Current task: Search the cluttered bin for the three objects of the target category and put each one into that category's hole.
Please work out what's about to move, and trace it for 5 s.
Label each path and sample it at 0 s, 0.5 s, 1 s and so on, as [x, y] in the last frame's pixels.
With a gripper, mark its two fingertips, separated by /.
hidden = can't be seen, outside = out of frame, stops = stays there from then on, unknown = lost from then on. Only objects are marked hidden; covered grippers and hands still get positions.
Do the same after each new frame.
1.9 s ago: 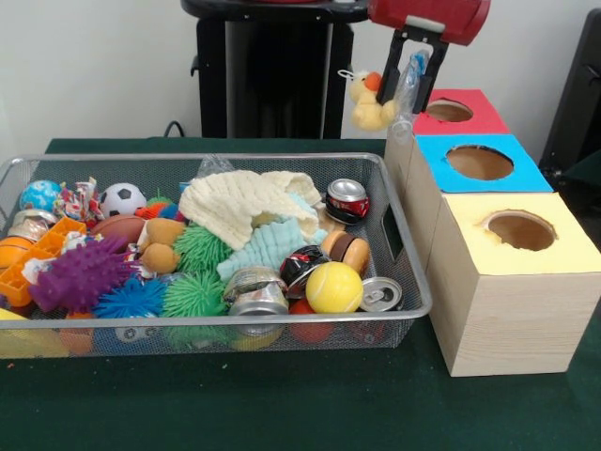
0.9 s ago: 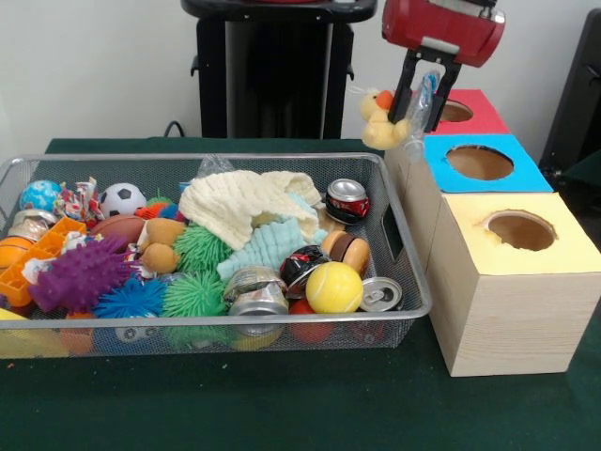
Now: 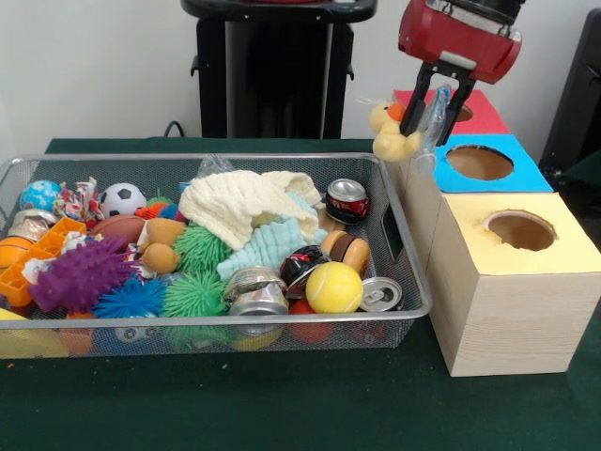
yellow plush duck: [395, 133] [400, 135] [400, 135] [391, 129] [390, 128] [389, 127] [387, 125] [379, 112] [390, 104] [413, 106] [413, 127]
crushed clear plastic bottle: [432, 129] [439, 132] [439, 132] [428, 125] [427, 123] [426, 123] [424, 122] [417, 110] [429, 101] [453, 104] [454, 126]
gripper: [427, 138]/[413, 134] [432, 141]/[419, 136] [432, 140]/[418, 136] [423, 134]/[409, 130] [421, 134]/[407, 129] [421, 133]/[407, 128] [419, 132]/[405, 127] [408, 120]/[394, 115] [423, 112]/[409, 107] [450, 113]/[436, 108] [446, 136]/[432, 131]

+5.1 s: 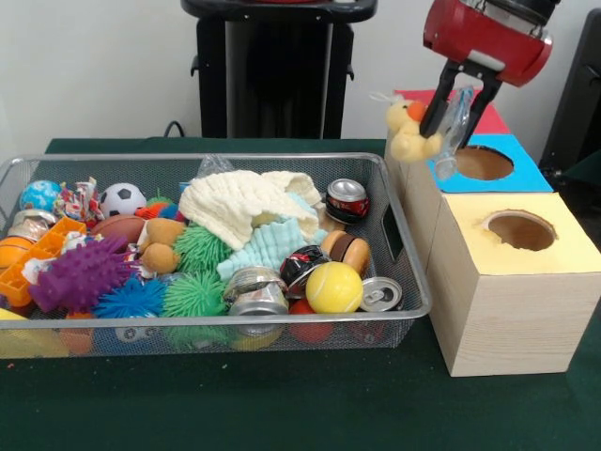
yellow plush duck: [412, 132] [415, 155] [422, 158] [430, 152] [431, 149] [432, 149] [426, 138] [423, 134] [411, 140] [413, 143] [423, 142]
crushed clear plastic bottle: [453, 132] [455, 155] [462, 159] [470, 152] [470, 150] [469, 151] [463, 142] [459, 137] [446, 143] [445, 148] [454, 148]
gripper: [446, 142]/[432, 137] [451, 169]/[438, 164] [455, 166]/[443, 160] [462, 157]/[449, 152] [463, 158]/[451, 152] [462, 158]/[450, 153] [456, 148]/[445, 142] [453, 142]/[442, 136] [439, 150]/[428, 144] [436, 158]/[426, 151] [450, 153]/[440, 146]

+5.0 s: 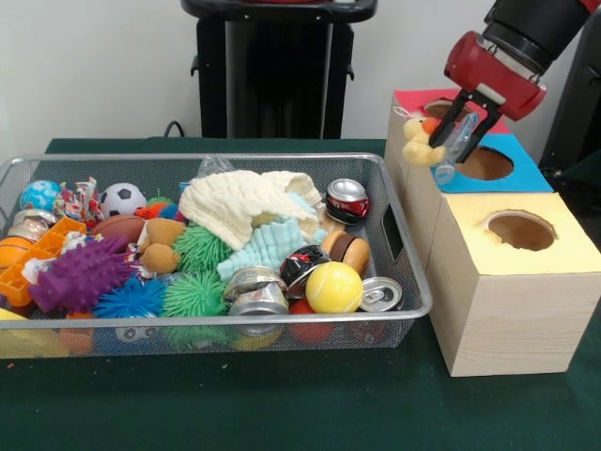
yellow plush duck: [423, 142] [444, 140] [454, 143] [463, 154] [462, 156] [458, 155] [457, 151] [446, 141] [428, 135] [419, 137] [420, 138]
crushed clear plastic bottle: [454, 148] [477, 144] [487, 147] [499, 156] [498, 158] [493, 157] [492, 154] [480, 143] [461, 139] [452, 140] [452, 141]
gripper: [450, 153]/[440, 146] [470, 150]/[459, 143] [481, 152]/[471, 146] [490, 162]/[480, 156] [490, 164]/[479, 158] [485, 163]/[475, 157] [485, 160]/[474, 154] [473, 149]/[462, 143] [452, 144]/[442, 137] [446, 146]/[435, 140] [446, 147]/[436, 140]

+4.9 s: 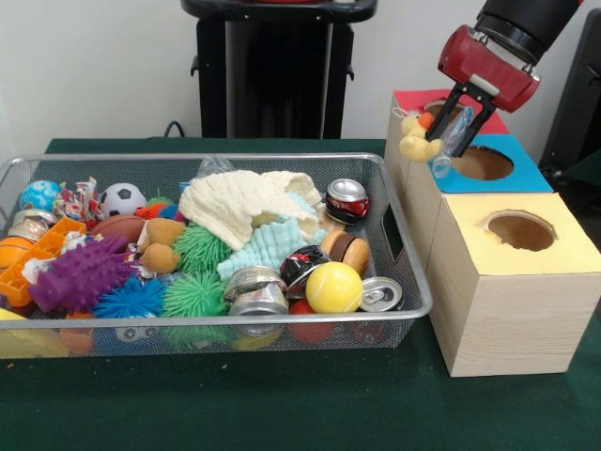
yellow plush duck: [420, 138] [420, 139] [351, 225] [336, 220] stops
gripper: [446, 147]/[436, 140] [454, 152]/[428, 136] [457, 153]/[427, 135] [458, 154]/[428, 136] [460, 156]/[430, 138] [460, 158]/[430, 140] [450, 152]/[444, 149] [450, 152]/[444, 149] [451, 152]/[444, 148] [452, 152]/[446, 148] [459, 148]/[453, 144]

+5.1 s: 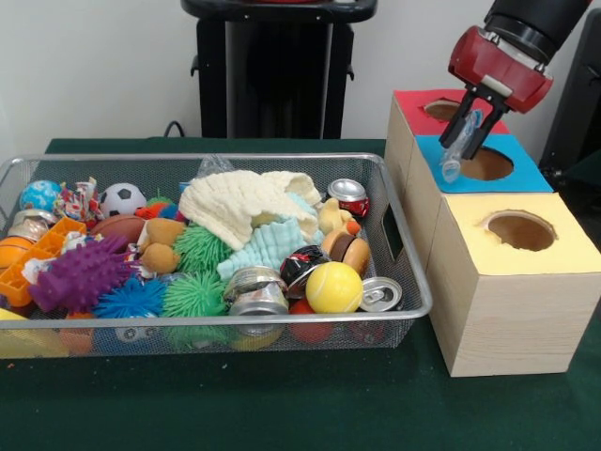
crushed clear plastic bottle: [459, 145] [479, 140] [493, 141] [497, 142] [499, 142] [491, 145] [473, 145] [467, 149] [469, 153] [470, 154] [465, 158]
gripper: [456, 149]/[450, 145] [476, 143]/[469, 140] [491, 145]/[485, 141] [495, 145]/[489, 142] [498, 146]/[491, 142] [489, 150]/[483, 146] [468, 149]/[461, 145] [466, 153]/[460, 150] [467, 156]/[461, 152] [467, 157]/[461, 153] [467, 174]/[436, 157]

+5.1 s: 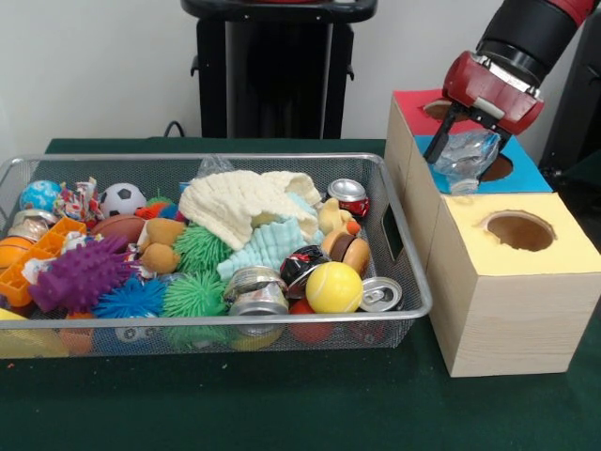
crushed clear plastic bottle: [465, 159] [466, 159] [467, 159] [469, 159] [475, 155] [479, 152] [477, 148] [440, 128] [355, 111] [362, 111] [375, 114]
gripper: [464, 177]/[434, 159] [465, 178]/[435, 160] [466, 179]/[436, 161] [475, 173]/[444, 155] [475, 158]/[456, 146] [471, 152]/[467, 150] [476, 147]/[472, 145] [428, 129]/[423, 126] [343, 113]/[338, 111] [359, 114]/[354, 112] [333, 116]/[328, 114]

